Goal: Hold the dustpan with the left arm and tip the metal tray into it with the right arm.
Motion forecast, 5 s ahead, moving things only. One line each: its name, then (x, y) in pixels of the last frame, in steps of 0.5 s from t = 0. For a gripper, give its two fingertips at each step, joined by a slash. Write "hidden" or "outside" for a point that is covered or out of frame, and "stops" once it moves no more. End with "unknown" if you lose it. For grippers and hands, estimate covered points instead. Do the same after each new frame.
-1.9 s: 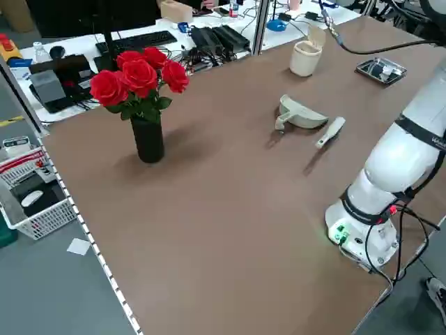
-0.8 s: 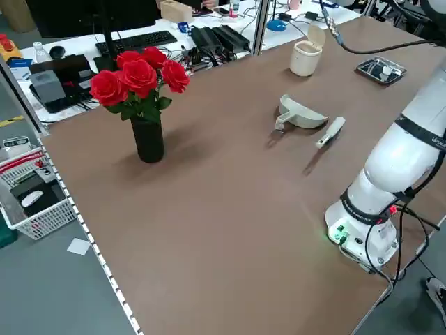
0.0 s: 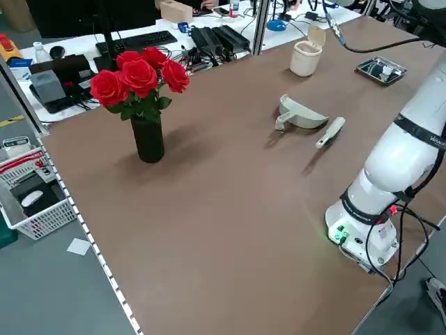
white dustpan: (301, 114) (301, 114) (301, 114) (301, 114) (301, 114) (301, 114) (302, 114) (302, 115) (309, 111) (316, 106) (323, 102)
metal tray: (381, 70) (381, 70) (381, 70) (381, 70) (381, 70) (381, 70) (378, 70) (375, 69) (371, 61) (368, 53) (364, 45)
robot's left gripper: (283, 17)/(257, 13) (289, 60)/(268, 53) (290, 90)/(272, 80) (288, 105)/(272, 95) (293, 119)/(278, 109) (291, 125)/(277, 116) (288, 123)/(278, 117) (286, 123)/(280, 119) (286, 120)/(280, 116) (294, 112)/(288, 108) (312, 107)/(306, 104)
robot's right gripper: (414, 24)/(406, 26) (407, 35)/(399, 38) (401, 50)/(393, 54) (395, 60)/(389, 63) (392, 63)/(388, 65) (390, 65)/(390, 65) (388, 65)/(387, 65) (385, 61)/(385, 61) (384, 52)/(384, 52) (384, 39)/(384, 39) (382, 31)/(382, 31)

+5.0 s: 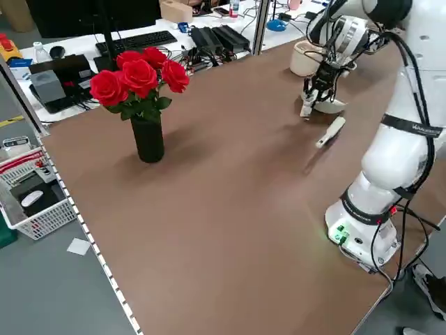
white dustpan: (323, 102) (334, 100) (346, 99) (346, 98) (345, 98) (344, 98) (344, 98) (344, 98) (344, 98) (343, 97) (342, 90)
metal tray: (364, 45) (361, 53) (357, 61) (354, 66) (353, 67) (353, 69) (352, 69) (351, 69) (351, 68) (353, 66) (364, 58)
robot's left gripper: (312, 107)/(306, 104) (329, 104)/(323, 101) (339, 106)/(332, 103) (337, 106)/(331, 103) (337, 105)/(331, 102) (337, 105)/(330, 102) (336, 105)/(330, 102) (336, 105)/(330, 102) stops
robot's right gripper: (382, 31)/(382, 31) (383, 25)/(383, 25) (393, 19)/(392, 20) (393, 20)/(393, 21) (391, 25)/(390, 26) (392, 26)/(391, 27) (389, 24)/(388, 25) (384, 24)/(383, 25) (383, 18)/(382, 19) (387, 6)/(386, 7) (405, 19)/(405, 19)

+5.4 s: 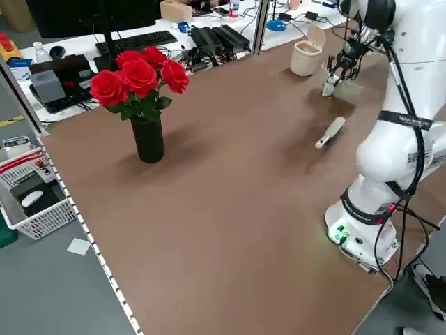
white dustpan: (340, 81) (334, 66) (325, 53) (311, 43) (300, 34) (300, 29) (299, 25) (296, 23) (299, 18) (301, 13) (302, 10)
metal tray: (378, 47) (380, 57) (382, 64) (381, 68) stops
robot's left gripper: (334, 87)/(328, 83) (325, 63)/(318, 60) (312, 57)/(305, 54) (300, 48)/(293, 44) (298, 37)/(291, 34) (301, 26)/(294, 22) (297, 28)/(292, 23) (296, 23)/(292, 16) (296, 16)/(292, 9) (300, 7)/outside (301, 4)/outside
robot's right gripper: (411, 29)/(411, 29) (399, 50)/(399, 50) (397, 57)/(397, 57) (395, 61)/(395, 60) (395, 61)/(393, 61) (396, 47)/(392, 45) (408, 14)/(402, 13) outside outside stops

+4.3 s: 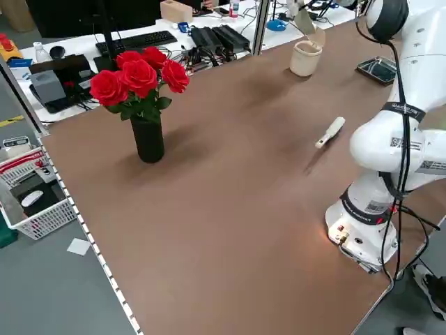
white dustpan: (301, 15) (302, 12) (302, 11) (301, 15) (306, 15) (312, 13) (311, 35) (309, 63) (306, 87) (305, 98) (304, 109)
robot's left gripper: (299, 9)/(296, 1) (299, 9)/(297, 1) outside (304, 5)/outside outside (316, 6)/outside (307, 17)/(304, 9) (297, 59)/(292, 53) (292, 92)/(287, 87) (287, 108)/(282, 104) (288, 117)/(282, 113)

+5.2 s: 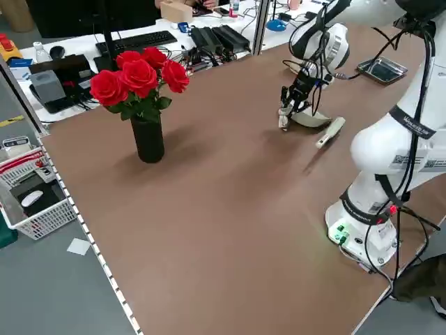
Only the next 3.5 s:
robot's left gripper: (288, 118)/(282, 114) (296, 108)/(281, 98) (285, 90)/(265, 80) (272, 71)/(250, 69) (265, 8)/(242, 9) outside outside outside

